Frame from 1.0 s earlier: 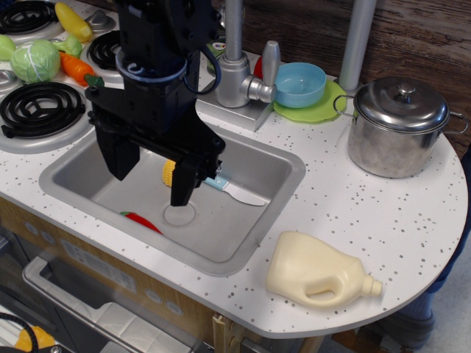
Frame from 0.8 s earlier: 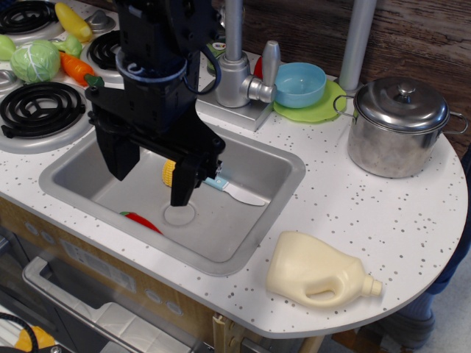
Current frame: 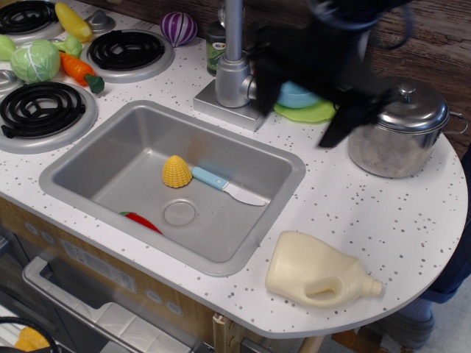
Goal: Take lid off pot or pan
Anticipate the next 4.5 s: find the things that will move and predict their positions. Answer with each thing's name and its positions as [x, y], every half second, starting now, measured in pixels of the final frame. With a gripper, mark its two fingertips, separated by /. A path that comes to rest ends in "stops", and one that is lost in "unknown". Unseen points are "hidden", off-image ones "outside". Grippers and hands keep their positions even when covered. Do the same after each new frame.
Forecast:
steel pot lid: [401, 104] [401, 104] [401, 104] [401, 104] [401, 104] [410, 93] [417, 98] [380, 169] [361, 207] [348, 219]
black robot gripper: [263, 113]/[325, 145] [361, 84]/[419, 113] [383, 73]/[431, 99] [383, 80]/[425, 103] [387, 93]/[414, 104] [401, 82]/[422, 92] [411, 85]/[431, 95] [372, 160]/[391, 170] [350, 200]/[372, 209] [334, 204]/[373, 216]

